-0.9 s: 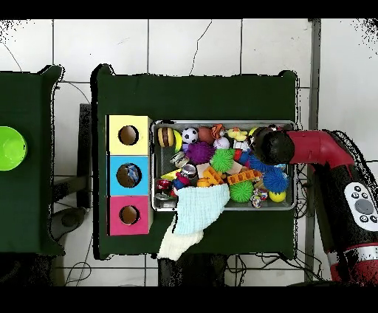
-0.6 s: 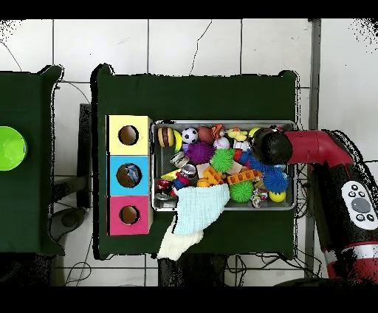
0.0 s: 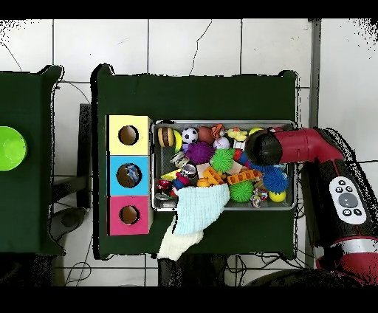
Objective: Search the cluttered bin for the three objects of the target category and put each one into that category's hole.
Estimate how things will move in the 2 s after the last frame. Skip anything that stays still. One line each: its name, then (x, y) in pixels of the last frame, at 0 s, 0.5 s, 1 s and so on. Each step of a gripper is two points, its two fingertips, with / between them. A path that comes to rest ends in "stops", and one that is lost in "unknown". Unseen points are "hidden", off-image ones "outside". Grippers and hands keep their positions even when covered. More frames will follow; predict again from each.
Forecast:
gripper: (259, 141)/(269, 135) (264, 146)/(274, 140) (270, 148)/(279, 143) (273, 146)/(283, 141) (273, 140)/(273, 140)

